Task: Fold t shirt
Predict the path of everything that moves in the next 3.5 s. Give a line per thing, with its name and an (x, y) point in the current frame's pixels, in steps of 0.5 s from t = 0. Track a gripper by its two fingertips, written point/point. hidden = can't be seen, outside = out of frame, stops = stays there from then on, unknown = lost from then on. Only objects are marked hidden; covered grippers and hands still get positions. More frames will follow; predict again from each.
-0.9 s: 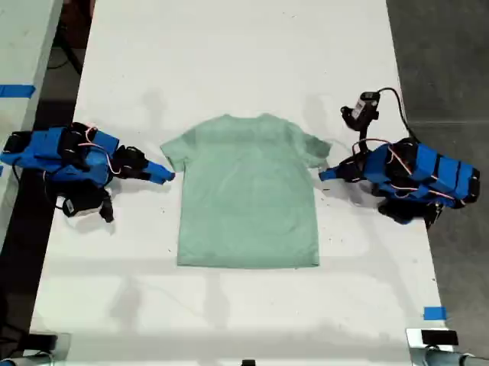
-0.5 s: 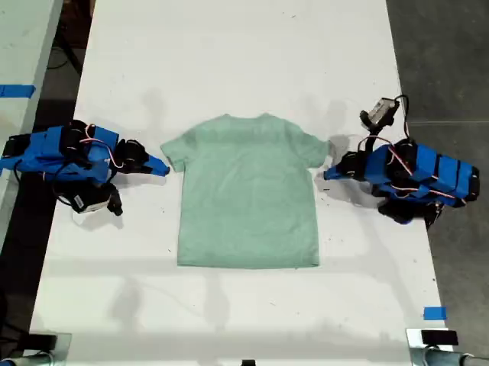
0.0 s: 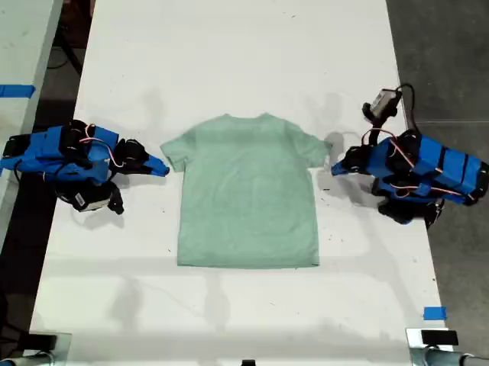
light green t-shirt: (248, 190) (248, 190) (255, 187) stops
robot's right gripper: (338, 173)/(337, 173) (343, 140)/(329, 140) (334, 149)/(322, 152) (329, 131)/(328, 131) (275, 157)/(263, 161) (294, 134)/(283, 137) (331, 171)/(328, 170) (330, 170)/(327, 169)

